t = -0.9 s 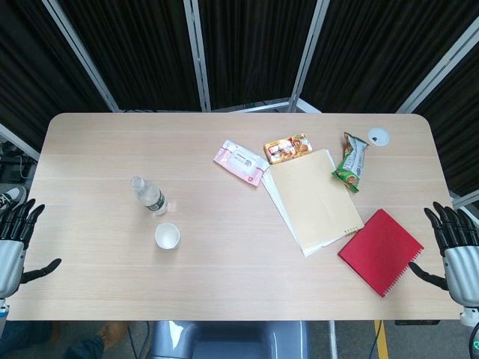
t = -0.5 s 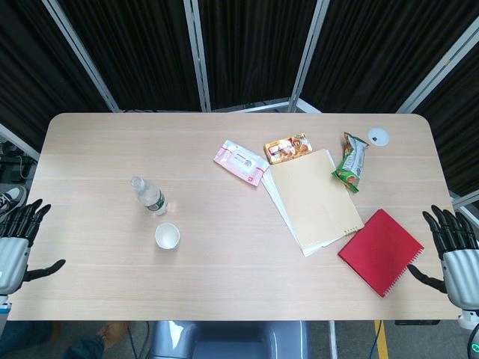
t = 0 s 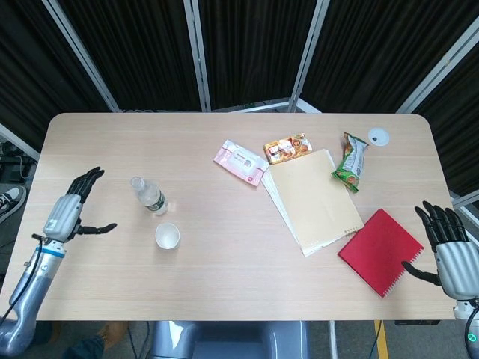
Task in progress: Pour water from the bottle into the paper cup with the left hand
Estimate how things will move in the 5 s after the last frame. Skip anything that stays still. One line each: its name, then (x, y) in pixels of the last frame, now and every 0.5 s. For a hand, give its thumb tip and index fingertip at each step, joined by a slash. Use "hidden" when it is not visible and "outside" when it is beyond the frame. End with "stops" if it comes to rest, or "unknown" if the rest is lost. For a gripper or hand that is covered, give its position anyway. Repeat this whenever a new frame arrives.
clear plastic water bottle: (150, 197) (150, 197) (151, 197) (154, 196) (150, 194) (122, 187) (116, 200) (126, 202) (130, 200) stops
left robot hand: (116, 224)/(103, 171) (142, 208)/(128, 161) (162, 208)/(150, 167) (169, 202)/(166, 181) (162, 195)/(162, 186) (135, 193)/(134, 177) (122, 212)/(129, 190) (132, 219)/(144, 196) (135, 217)/(150, 195) stops
right robot hand: (402, 262)/(415, 207) (409, 259)/(423, 205) (408, 258)/(422, 204) (409, 257)/(422, 203) (408, 258)/(421, 204) (407, 259)/(419, 205) (409, 259)/(422, 205) (415, 258)/(430, 204) stops

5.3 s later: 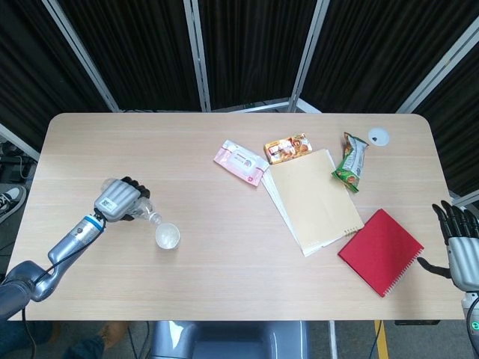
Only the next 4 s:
clear plastic water bottle: (129, 200) (136, 182) (158, 184) (157, 188) (156, 195) (156, 199) (154, 202) stops
left robot hand: (135, 218)/(149, 195) (150, 189)/(150, 178) (171, 185)/(172, 179) (170, 187)/(170, 182) (169, 192)/(166, 179) (169, 197)/(160, 167) (160, 201)/(149, 163) (137, 214)/(127, 168) (100, 229)/(89, 175)

